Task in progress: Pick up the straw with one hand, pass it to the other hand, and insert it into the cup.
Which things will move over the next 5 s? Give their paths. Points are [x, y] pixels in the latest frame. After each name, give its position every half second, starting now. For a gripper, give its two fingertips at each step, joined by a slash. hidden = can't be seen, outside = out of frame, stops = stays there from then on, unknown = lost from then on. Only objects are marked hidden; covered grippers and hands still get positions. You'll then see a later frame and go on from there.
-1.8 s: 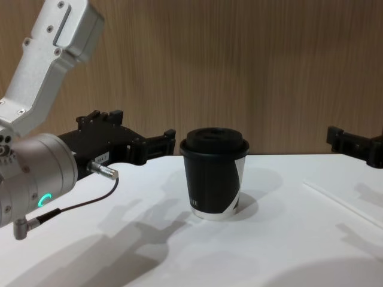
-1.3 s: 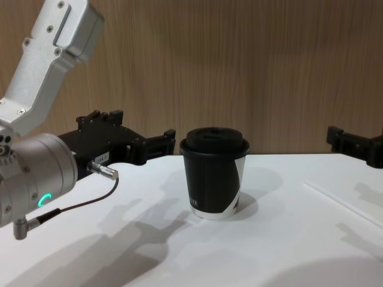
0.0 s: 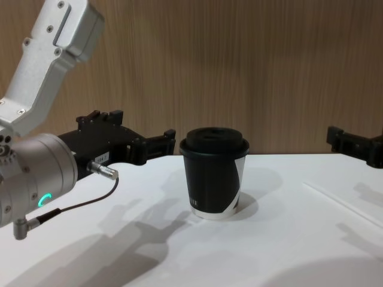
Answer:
right gripper: [330, 135]/[382, 129] [331, 135]/[382, 129] [343, 145]/[382, 138] [355, 163]/[382, 154] [368, 191]/[382, 180] [375, 214]/[382, 200] [377, 227]/[382, 212] [375, 236]/[382, 220] [376, 237]/[382, 224] outside outside

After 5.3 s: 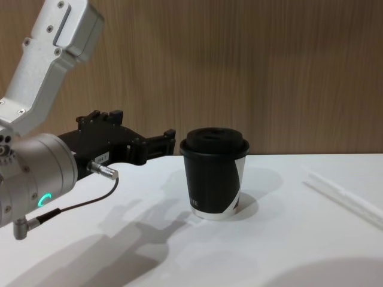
white straw: [347, 194] [342, 131] [327, 57] [294, 11] [258, 3] [246, 2] [240, 1] stops
left gripper: [119, 115]/[172, 135] [119, 115]/[172, 135] [119, 115]/[172, 135] [119, 115]/[172, 135] [119, 114]/[172, 134] [120, 112]/[173, 130] [126, 89]/[180, 100] [132, 67]/[186, 72] outside outside outside
right gripper: outside outside [356, 79]/[364, 76] [302, 18]/[310, 15] [259, 0]/[267, 0] [247, 0]/[255, 0] [242, 0]/[250, 0] stops

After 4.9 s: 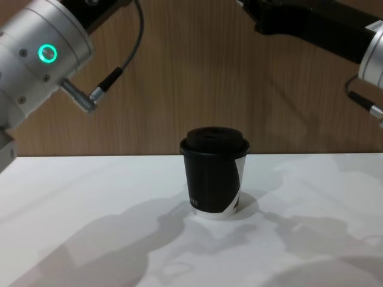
white straw: [239, 1] [239, 1] [239, 1] [239, 1] [239, 1] [238, 4] [236, 6] [230, 13] [221, 25] [216, 30] [211, 33]
right gripper: [241, 0]/[249, 0] [241, 0]/[249, 0] [241, 0]/[249, 0] [241, 0]/[249, 0] [241, 0]/[249, 0] [236, 0]/[251, 0] [223, 0]/[259, 0] [209, 0]/[269, 0] [215, 1]/[276, 0] [240, 10]/[292, 2] [258, 20]/[305, 5]

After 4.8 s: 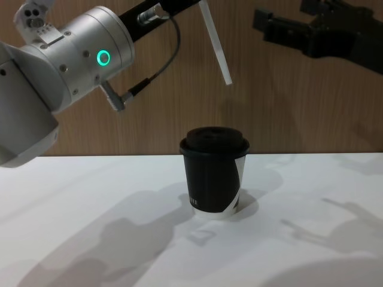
white straw: [212, 31] [210, 37] [207, 43] [205, 49] [209, 57] [212, 63] [211, 60] [211, 61] [207, 59] [207, 63] [209, 68]
left gripper: outside outside outside [205, 20]/[212, 19] [209, 32]/[217, 30] [212, 40]/[220, 39] [211, 36]/[219, 35] [212, 36]/[220, 35] [208, 33]/[215, 32] [208, 38]/[216, 37] [211, 45]/[219, 45]
right gripper: [256, 19]/[303, 5] [260, 22]/[307, 6] [264, 24]/[311, 8] [267, 27]/[314, 10] stops

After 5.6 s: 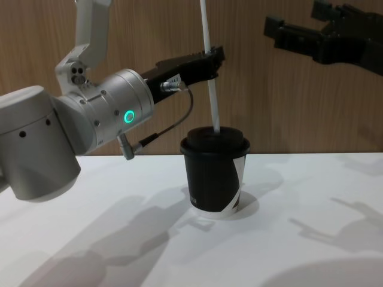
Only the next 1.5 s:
white straw: [211, 74] [212, 91] [214, 109] [215, 120]
left gripper: [214, 54]/[221, 53] [200, 61]/[224, 59] [186, 69]/[226, 65] [178, 73]/[228, 69]

